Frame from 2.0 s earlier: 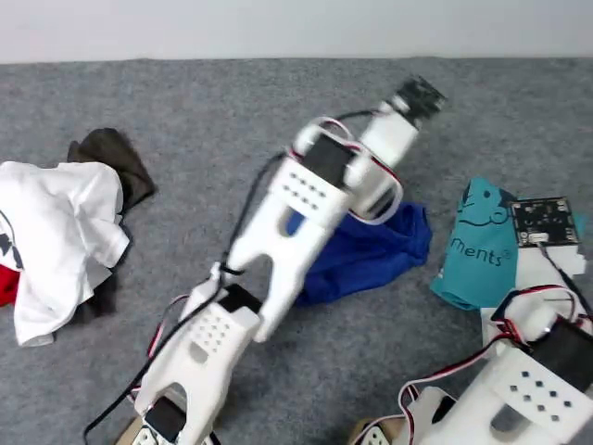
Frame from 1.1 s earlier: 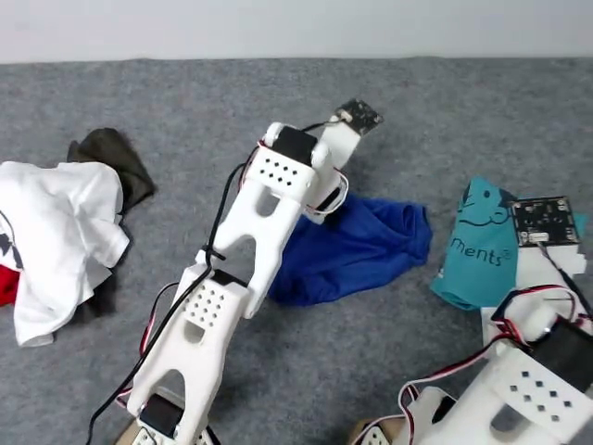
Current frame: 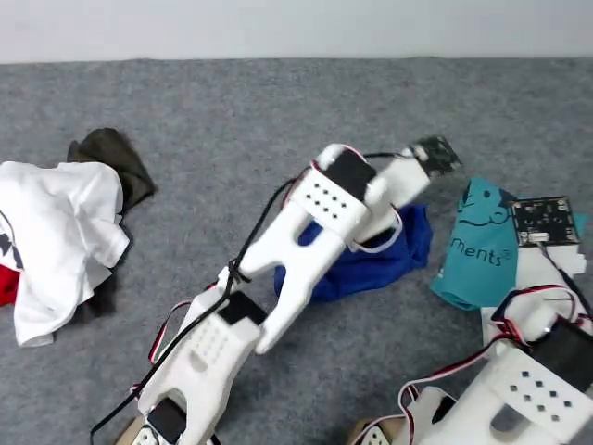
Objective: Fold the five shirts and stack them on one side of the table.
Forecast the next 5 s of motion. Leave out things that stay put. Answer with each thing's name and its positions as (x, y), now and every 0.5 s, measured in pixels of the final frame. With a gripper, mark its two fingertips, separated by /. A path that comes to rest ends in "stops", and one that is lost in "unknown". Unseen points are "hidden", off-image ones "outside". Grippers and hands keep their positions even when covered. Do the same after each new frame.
blue shirt: (352, 246) (357, 258) (359, 265) (359, 265) (359, 265) (359, 265) (359, 265) (358, 264) (359, 256) (361, 246) (360, 247)
left gripper: (373, 234)/(367, 228) (391, 287)/(380, 276) (369, 275)/(352, 262) (281, 212)/(261, 205) (169, 200)/(148, 198) (107, 214)/(86, 216) (109, 222)/(90, 222) stops
right gripper: (499, 320)/(516, 320) (499, 320)/(516, 320) (496, 318)/(513, 317) (466, 297)/(485, 295) (421, 256)/(445, 254) (404, 220)/(433, 218) (413, 222)/(442, 222) (411, 231)/(428, 231) (412, 216)/(421, 216) (412, 207)/(421, 205) (410, 232)/(423, 229)

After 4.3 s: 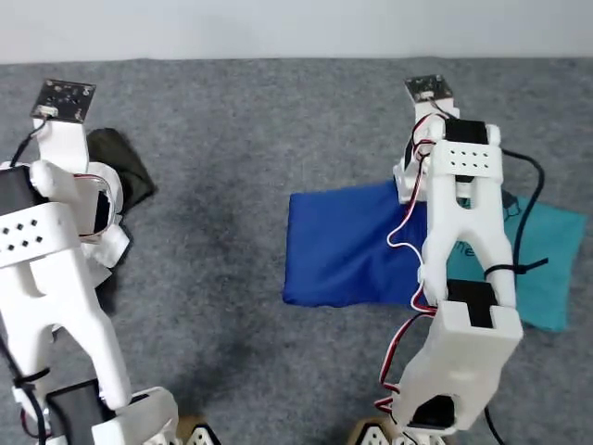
blue shirt: (361, 246) (361, 246) (360, 247) (359, 248) (359, 248) (359, 248) (359, 248) (359, 247) (358, 230) (357, 209) (357, 205)
left gripper: (109, 222)/(90, 222) (109, 222)/(90, 222) (109, 222)/(90, 222) (107, 226)/(88, 227) (102, 248)/(81, 248) (114, 275)/(93, 275) (117, 281)/(95, 280) stops
right gripper: (412, 197)/(421, 196) (410, 222)/(422, 219) (408, 247)/(424, 243) (404, 262)/(424, 256) (395, 240)/(420, 232) (401, 240)/(427, 237) (390, 235)/(415, 233) (390, 229)/(403, 228) (387, 205)/(397, 203) (383, 177)/(392, 172) (377, 161)/(395, 162)

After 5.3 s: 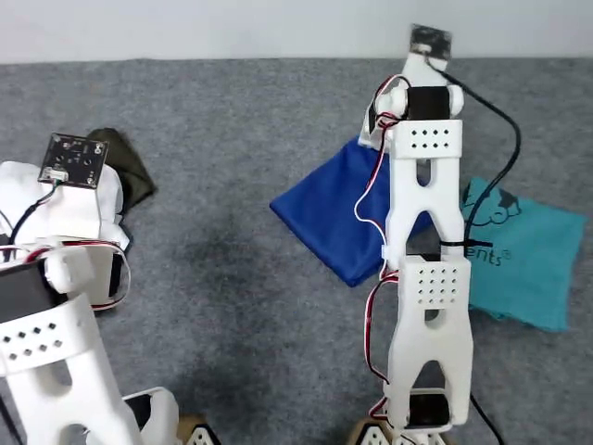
blue shirt: (357, 205) (357, 205) (356, 204) (356, 202) (384, 198) (438, 208) (498, 221) (508, 252) stops
left gripper: (117, 281)/(95, 280) (116, 282)/(95, 279) (116, 283)/(95, 279) (116, 283)/(95, 279) (116, 283)/(95, 279) (116, 283)/(95, 279) (116, 283)/(95, 279) (116, 283)/(95, 279) (116, 283)/(95, 279) (103, 288)/(78, 285) (83, 305)/(49, 295)
right gripper: (372, 153)/(397, 159) (357, 175)/(383, 183) (346, 199)/(369, 207) (355, 202)/(365, 207) (386, 195)/(395, 198) (442, 202)/(451, 203) (502, 211)/(511, 211) (519, 230)/(528, 230) (525, 221)/(540, 221) (509, 235)/(525, 235) (479, 270)/(497, 268)

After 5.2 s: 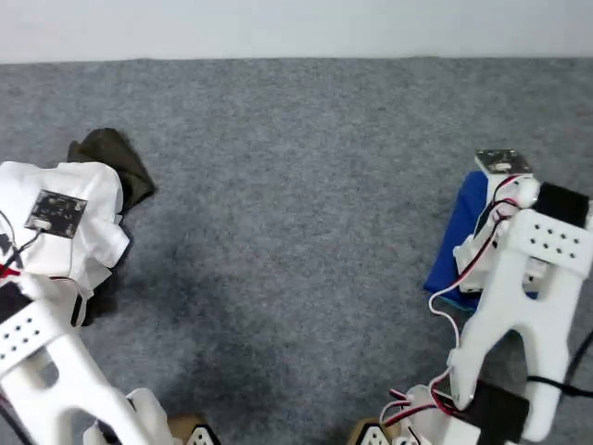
white printed shirt: (57, 240) (56, 235) (61, 232) (126, 158) (301, 182) (341, 227) (339, 236) (338, 236) (331, 236) (319, 235) (287, 227)
left gripper: (77, 312)/(40, 299) (61, 295)/(47, 291) (67, 243)/(56, 241) (98, 85)/(85, 83) (274, 98)/(263, 93) (300, 192)/(281, 182) (214, 202)/(193, 195) (129, 213)/(107, 209) (100, 219)/(79, 216) (83, 222)/(61, 220) (77, 230)/(55, 229)
right gripper: (467, 289)/(485, 287) (466, 289)/(485, 287) (466, 289)/(485, 287) (466, 289)/(485, 287) (466, 289)/(485, 287) (449, 284)/(468, 281) (373, 294)/(397, 284) (335, 317)/(358, 301) (323, 322)/(335, 312) (301, 297)/(309, 289) (227, 260)/(235, 250)

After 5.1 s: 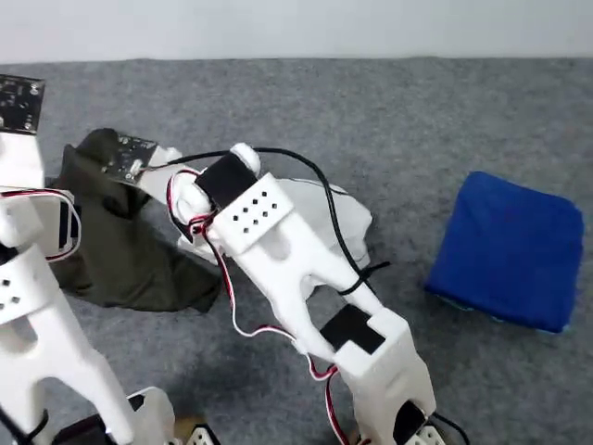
white printed shirt: (280, 225) (284, 232) (286, 237) (286, 237) (286, 238) (287, 239) (288, 241) (284, 237) (305, 236) (323, 237) (327, 237)
left gripper: (76, 232)/(54, 231) (125, 254)/(102, 248) (139, 272)/(115, 264) (99, 286)/(76, 279) (59, 299)/(37, 294) (35, 307)/(13, 302) (35, 307)/(13, 302) (57, 288)/(33, 282) (153, 266)/(128, 252) (207, 273)/(179, 249) (223, 269)/(200, 244)
right gripper: (209, 252)/(218, 242) (265, 247)/(278, 230) (285, 254)/(301, 234) (253, 281)/(269, 259) (220, 307)/(237, 285) (205, 316)/(220, 298) (216, 300)/(225, 291) (273, 265)/(280, 257) (386, 262)/(394, 254) (433, 263)/(442, 254) (439, 262)/(448, 254)

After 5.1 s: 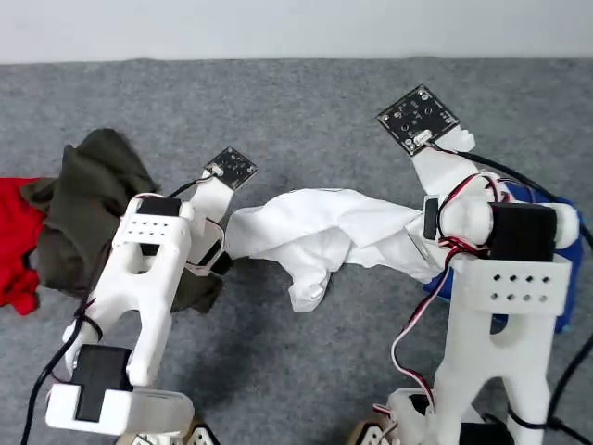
white printed shirt: (327, 237) (327, 237) (314, 222) (288, 186) (272, 174) (267, 204) (263, 234) (274, 218) (287, 197) (291, 211) (295, 238)
left gripper: (225, 267)/(203, 243) (228, 256)/(221, 249) (187, 189)/(178, 184) (99, 101)/(87, 95) (53, 77)/(40, 70) (65, 104)/(53, 97) (77, 131)/(66, 124) (105, 117)/(96, 110) (132, 114)/(114, 101) (150, 160)/(126, 142) (166, 220)/(142, 203)
right gripper: (439, 262)/(448, 254) (439, 262)/(448, 254) (452, 221)/(461, 212) (476, 115)/(488, 106) (479, 57)/(491, 49) (463, 78)/(475, 71) (448, 100)/(459, 92) (425, 65)/(435, 57) (404, 41)/(419, 29) (400, 109)/(418, 92) (405, 214)/(424, 194)

